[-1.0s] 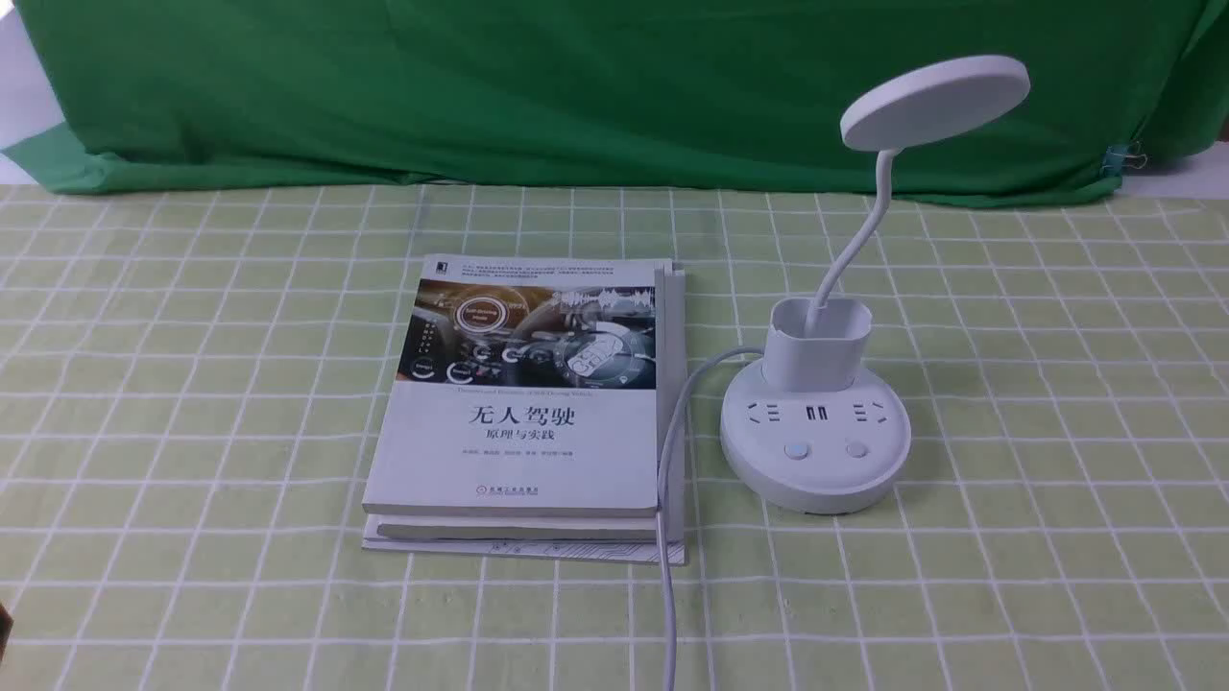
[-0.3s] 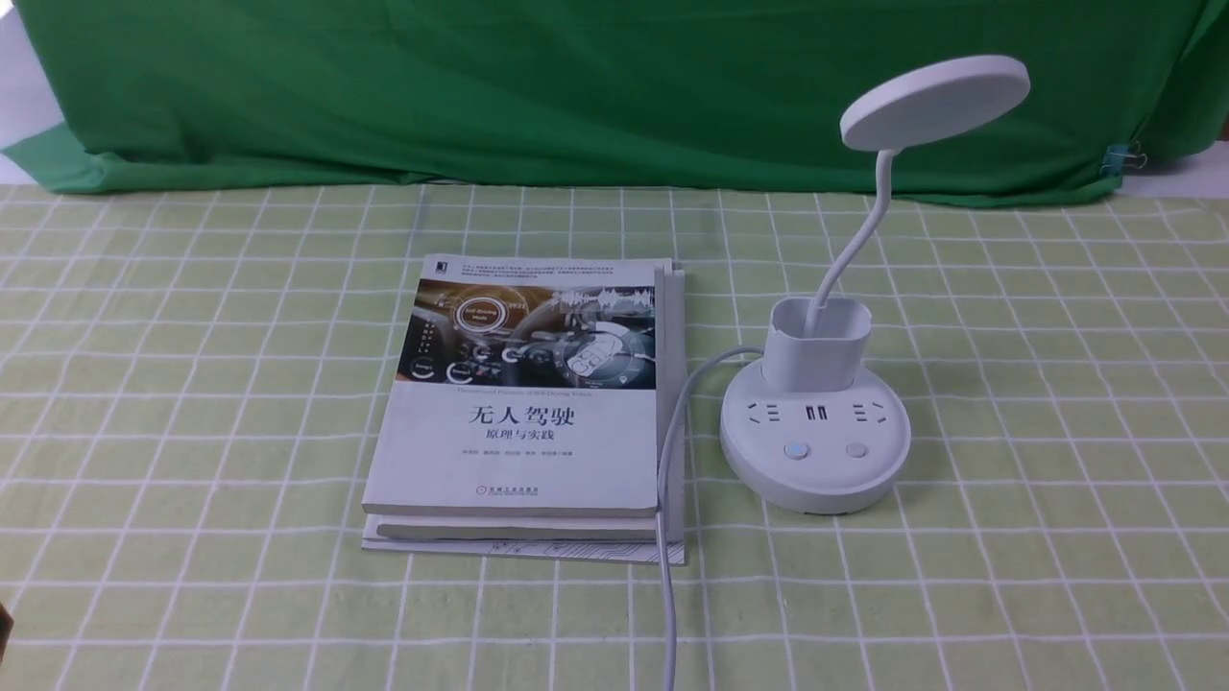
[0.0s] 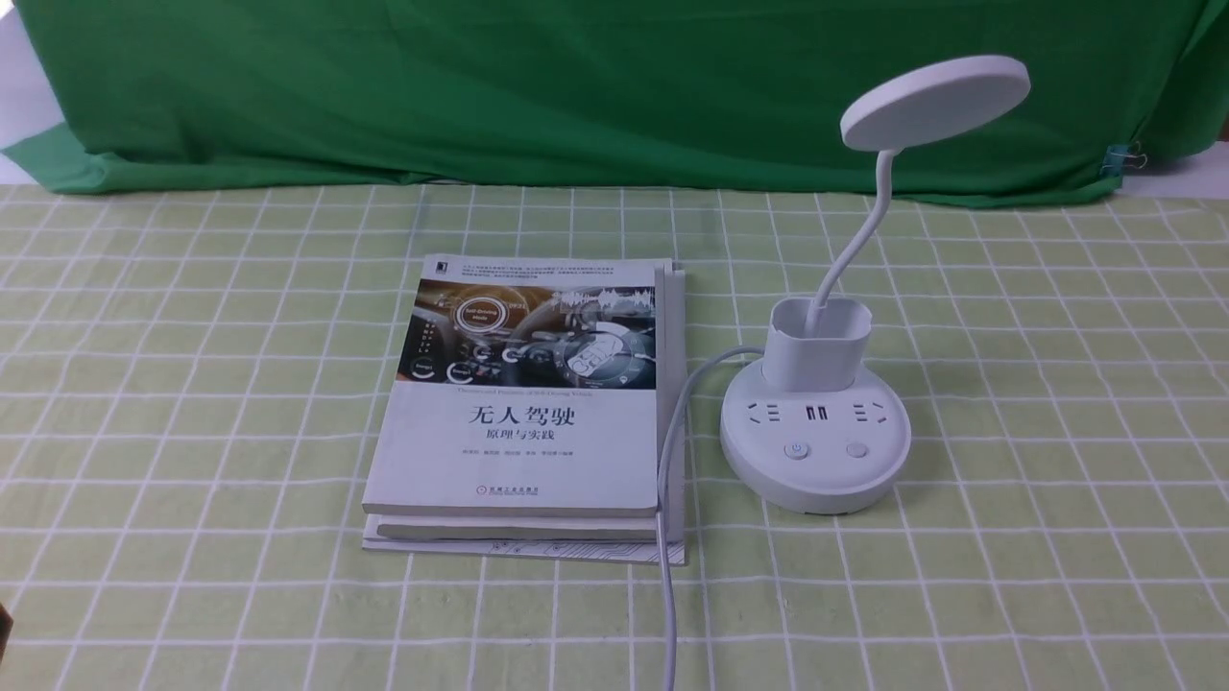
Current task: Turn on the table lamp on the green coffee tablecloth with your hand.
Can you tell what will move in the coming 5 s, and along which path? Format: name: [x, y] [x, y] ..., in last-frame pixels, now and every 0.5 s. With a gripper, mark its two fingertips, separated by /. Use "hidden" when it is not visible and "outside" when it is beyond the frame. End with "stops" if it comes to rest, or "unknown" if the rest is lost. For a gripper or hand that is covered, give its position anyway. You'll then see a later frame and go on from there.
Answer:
robot's right gripper: outside outside outside outside [1059, 478]/[1064, 477] [860, 417]/[864, 416] [858, 428]/[862, 426] [853, 425]/[857, 424] [874, 422]/[878, 420] [974, 506]/[979, 504] [1061, 526]/[1073, 524]

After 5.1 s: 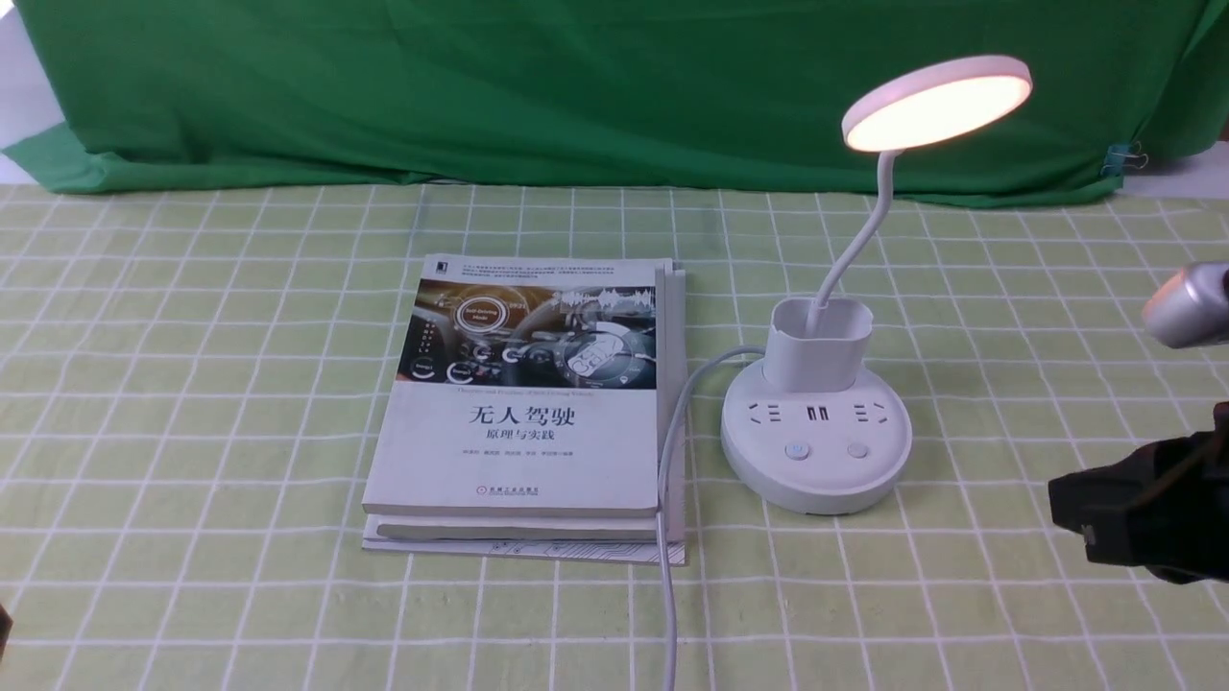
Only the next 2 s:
robot's right gripper: [1067, 492]/[1080, 490] [1218, 504]/[1225, 502] outside outside outside

